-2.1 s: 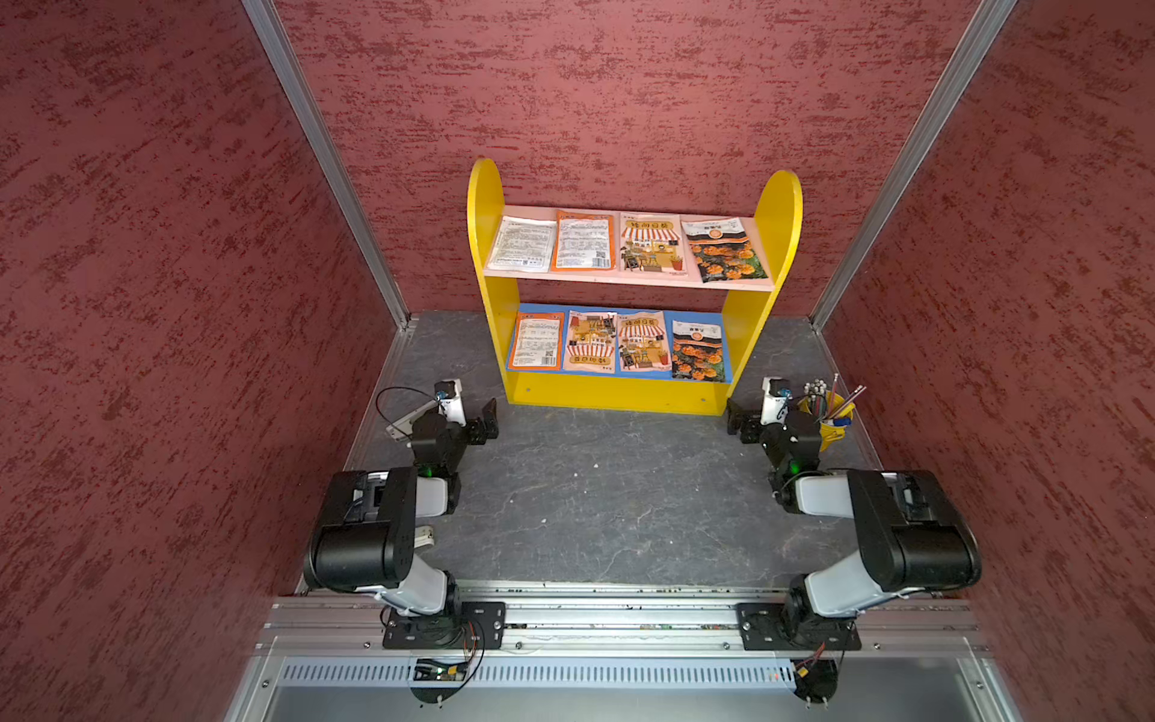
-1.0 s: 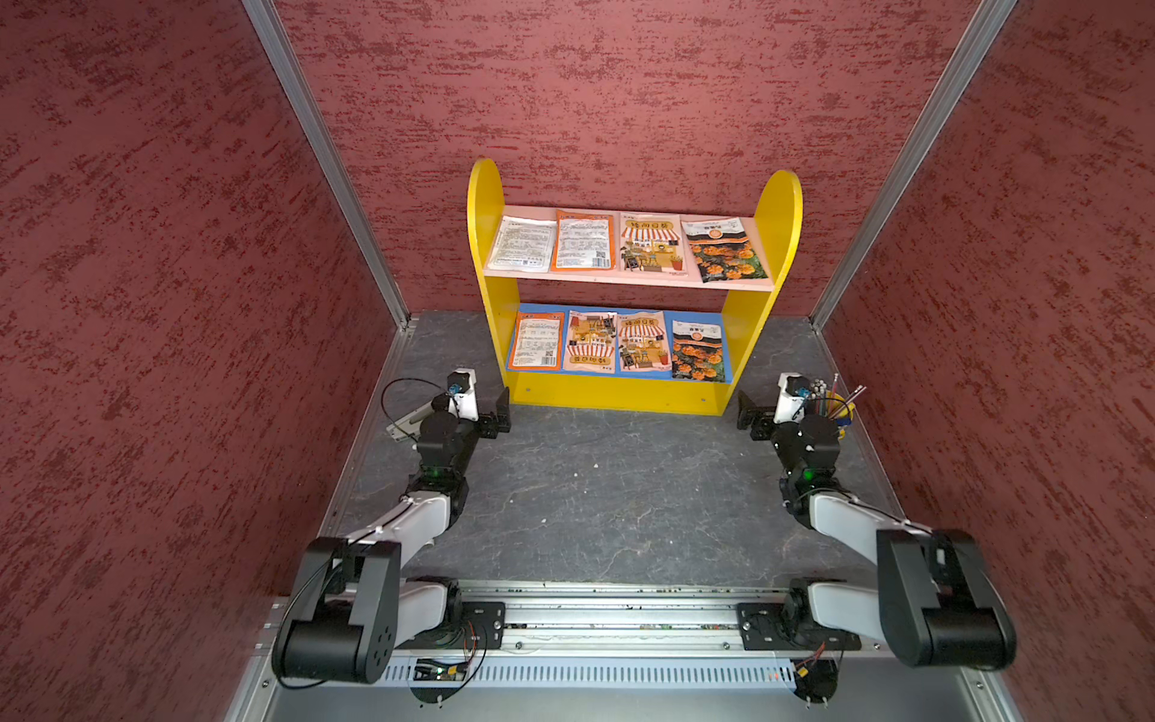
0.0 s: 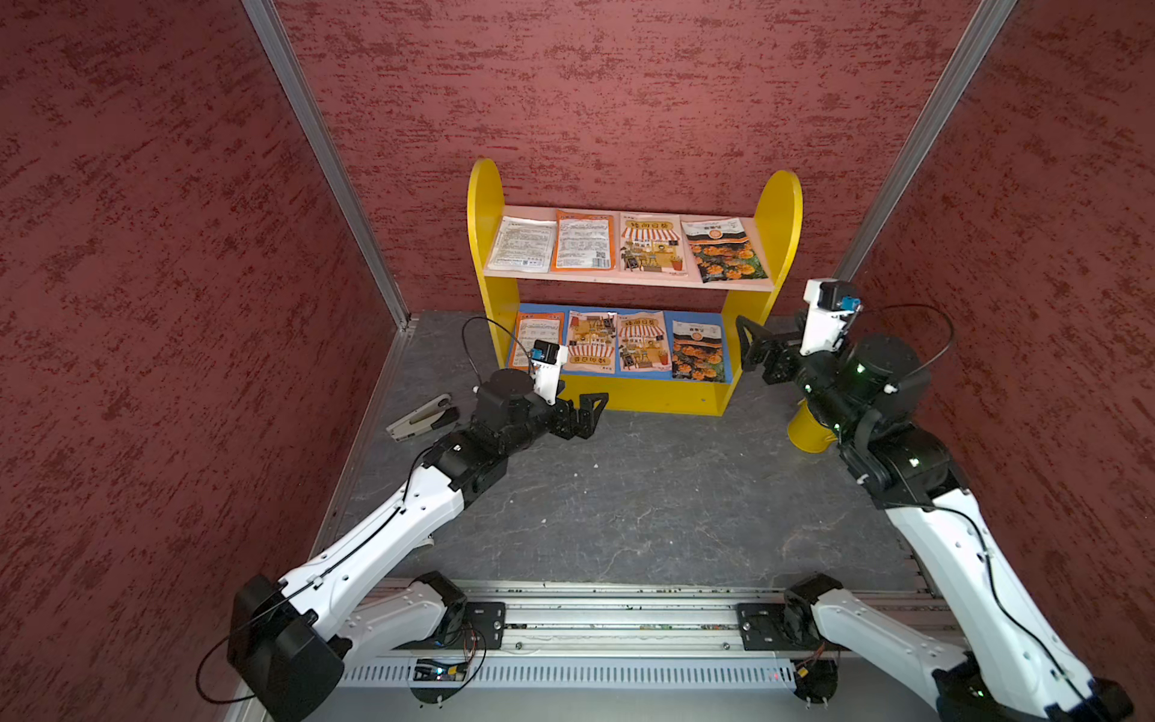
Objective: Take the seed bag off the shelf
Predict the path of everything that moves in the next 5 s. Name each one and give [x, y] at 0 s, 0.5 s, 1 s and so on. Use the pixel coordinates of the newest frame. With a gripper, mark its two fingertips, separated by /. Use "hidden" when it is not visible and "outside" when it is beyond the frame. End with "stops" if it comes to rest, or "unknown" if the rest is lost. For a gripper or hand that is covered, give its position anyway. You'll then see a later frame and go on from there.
robot's left gripper: [565, 384]/[607, 397] [576, 395]/[615, 407] [575, 399]/[614, 410] [573, 406]/[612, 416] [571, 414]/[610, 423] [570, 416]/[609, 425] [570, 416]/[609, 425] [571, 415]/[609, 424] [571, 414]/[609, 424] [579, 413]/[615, 425] [575, 406]/[612, 415]
robot's right gripper: [738, 319]/[793, 313] [698, 257]/[750, 249] [674, 236]/[716, 230] [690, 248]/[731, 246] [707, 254]/[747, 255] [714, 264]/[754, 267] [715, 264]/[760, 268] [706, 258]/[761, 261] [713, 262]/[766, 268] [746, 295]/[781, 315] [724, 279]/[740, 301]

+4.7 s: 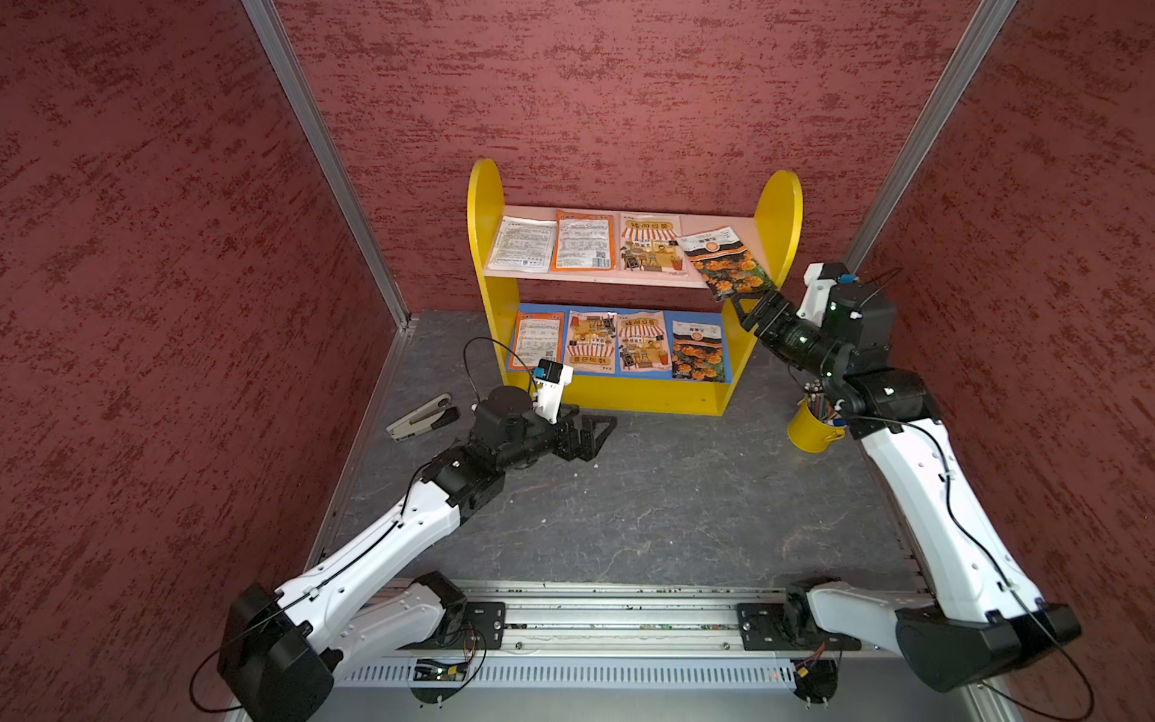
dark seed bag with orange flowers: [725, 264] [725, 264] [725, 259] [725, 264] [727, 259] [727, 256] [742, 249] [719, 264] [697, 278] [690, 277] [669, 290]
robot's left gripper: [580, 409]/[616, 421] [571, 405]/[609, 412] [571, 408]/[609, 416] [573, 410]/[611, 419] [574, 411]/[612, 419] [597, 386]/[628, 394] [638, 339]/[654, 342] [668, 308]/[679, 309] [675, 295]/[680, 295] [679, 295]/[679, 295] [655, 301]/[655, 301]
robot's right gripper: [734, 297]/[759, 318] [724, 274]/[736, 294] [728, 280]/[733, 291] [732, 284]/[736, 292] [737, 284]/[738, 287] [739, 285]/[739, 286] [753, 289]/[753, 289] [728, 308]/[728, 308] [713, 318]/[713, 319] [710, 319]/[710, 319] [701, 331]/[714, 329]

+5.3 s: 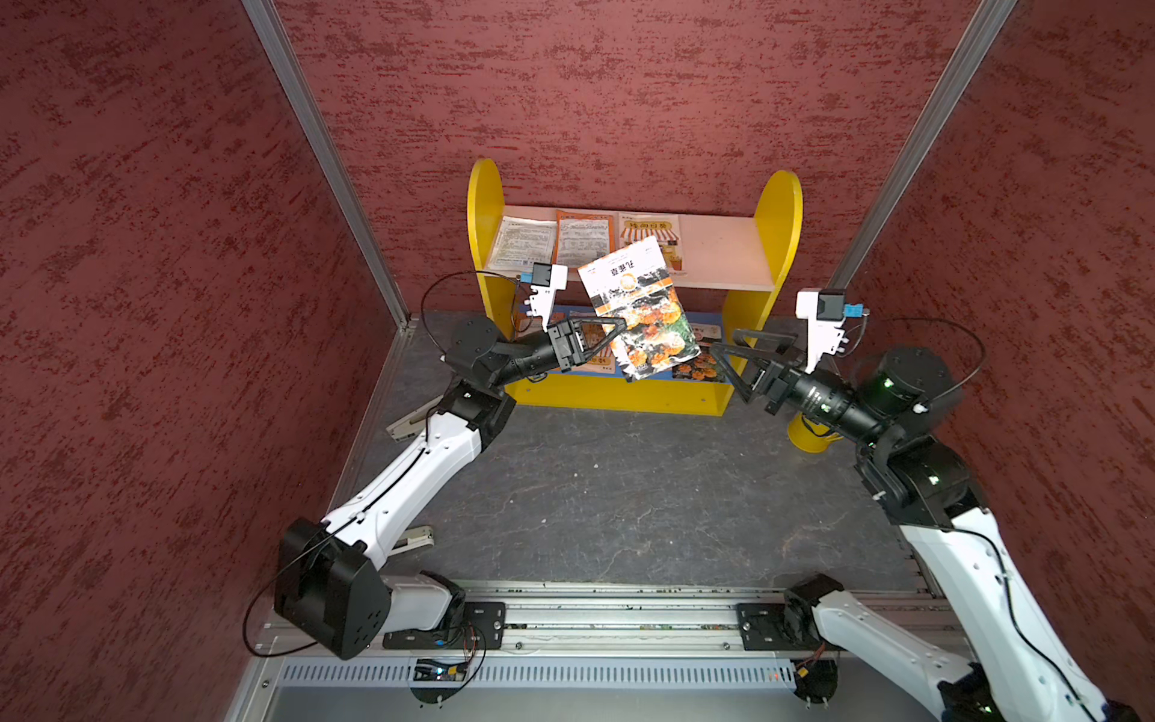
dark seed bag with orange flowers: [639, 309] [644, 349] [652, 357] [653, 357] [637, 381] [604, 418] [553, 439] [528, 443] stops
robot's left gripper: [625, 324]/[625, 324] [627, 359]/[627, 359] [635, 366]/[635, 367] [635, 365]/[636, 367] [589, 356]/[607, 359] [542, 381]/[574, 389] [528, 390]/[564, 400] [530, 397]/[565, 406] stops
robot's right gripper: [711, 348]/[730, 335] [687, 371]/[695, 359] [681, 366]/[684, 362] [683, 363]/[683, 363] [676, 382]/[676, 382] [624, 422]/[624, 422] [568, 443]/[569, 443] [542, 437]/[543, 437] [534, 437]/[535, 437] [539, 445]/[540, 445] [544, 443]/[544, 444]

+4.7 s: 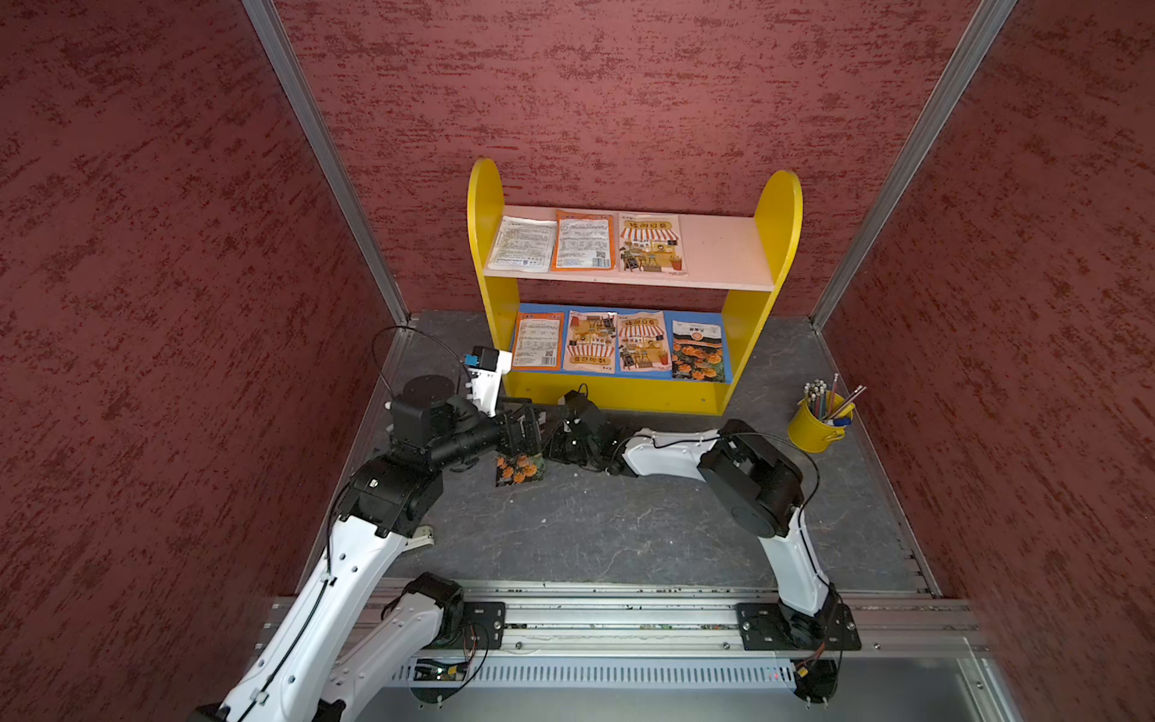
robot's left gripper: [532, 402]/[567, 410] [532, 403]/[566, 411] [532, 408]/[567, 415] [531, 406]/[567, 413] [536, 398]/[571, 403] [542, 388]/[579, 393] [556, 390]/[592, 401] [562, 399]/[597, 412] stops
robot's right gripper: [541, 444]/[542, 444] [546, 446]/[548, 447] [545, 443]/[553, 445] [556, 434]/[571, 435] [584, 420]/[621, 407] [625, 366]/[671, 341] [608, 304]/[659, 279] [615, 252]/[666, 236] [624, 246]/[672, 234] [630, 255]/[676, 244] [639, 266]/[685, 255]

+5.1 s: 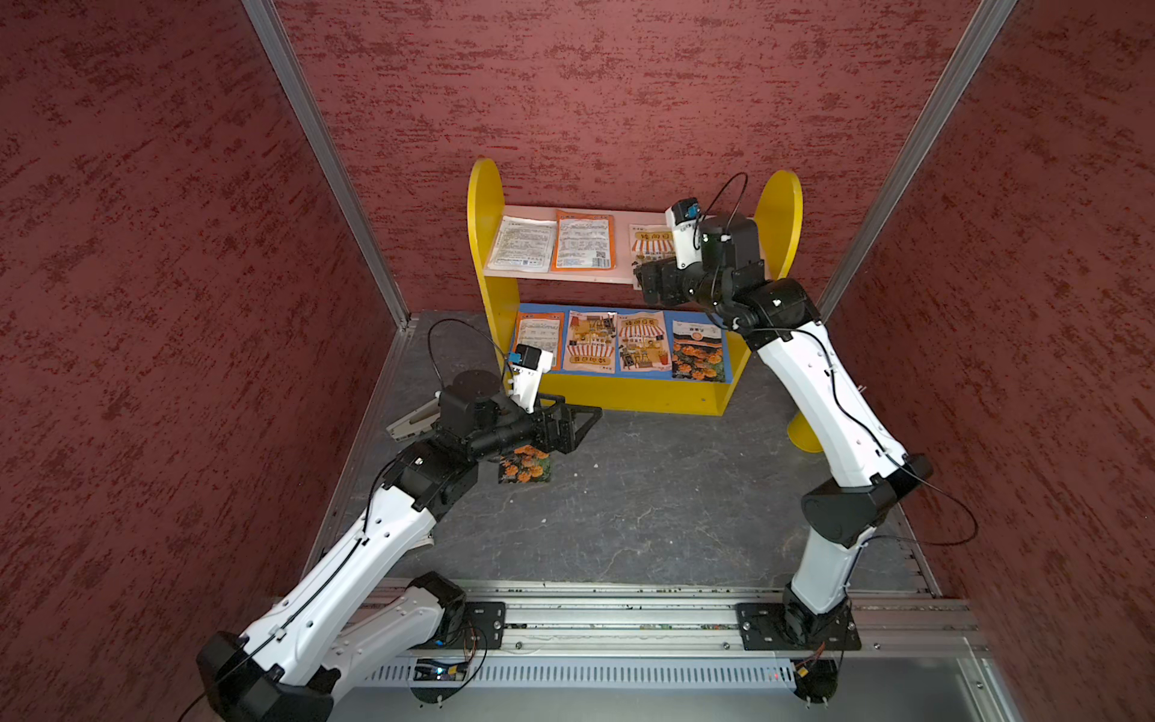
pink seed bag with striped awning: [662, 258] [664, 260] [664, 260] [664, 260] [664, 260] [664, 260] [665, 255] [671, 258] [669, 274] [659, 280] [653, 282]
robot's left gripper: [565, 400]/[600, 412] [568, 401]/[602, 413] [571, 398]/[605, 410] [571, 400]/[604, 414] [569, 403]/[603, 417] [568, 405]/[602, 418] [569, 404]/[602, 415] [590, 371]/[612, 376] [615, 326]/[629, 328] [635, 307]/[642, 307] [640, 304]/[640, 304]
robot's right gripper: [642, 270]/[688, 259] [644, 262]/[693, 251] [711, 256]/[762, 257] [710, 299]/[737, 312] [696, 281]/[706, 297] [690, 278]/[695, 289] [692, 280]/[693, 282] [702, 290]/[702, 290] [701, 309]/[701, 309] [694, 314]/[694, 314] [686, 319]/[686, 321]

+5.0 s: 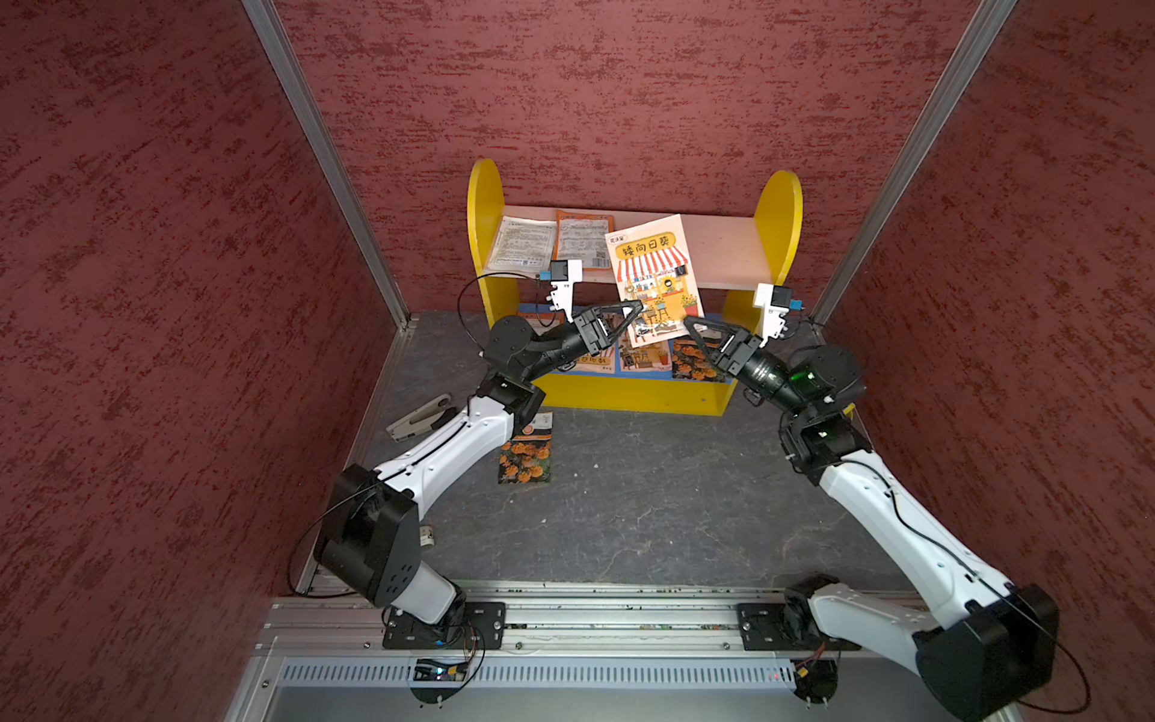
pink seed bag with striped awning: [653, 282] [643, 303] [650, 318] [653, 319] [639, 379] [608, 420] [591, 443] [584, 448] stops
robot's left gripper: [640, 304]/[640, 304] [622, 324]/[622, 324] [625, 336]/[625, 336] [634, 340]/[631, 344] [571, 351]/[593, 357] [533, 396]/[570, 397] [518, 411]/[561, 418] [507, 419]/[553, 426] [515, 421]/[559, 432] stops
robot's right gripper: [686, 319]/[686, 321] [689, 329]/[695, 324] [679, 338]/[684, 332] [679, 332]/[679, 331] [659, 387]/[660, 387] [620, 433]/[621, 433] [604, 447]/[604, 447] [596, 444]/[596, 444] [595, 446]/[595, 446] [599, 452]/[603, 453] [602, 447]/[612, 450]

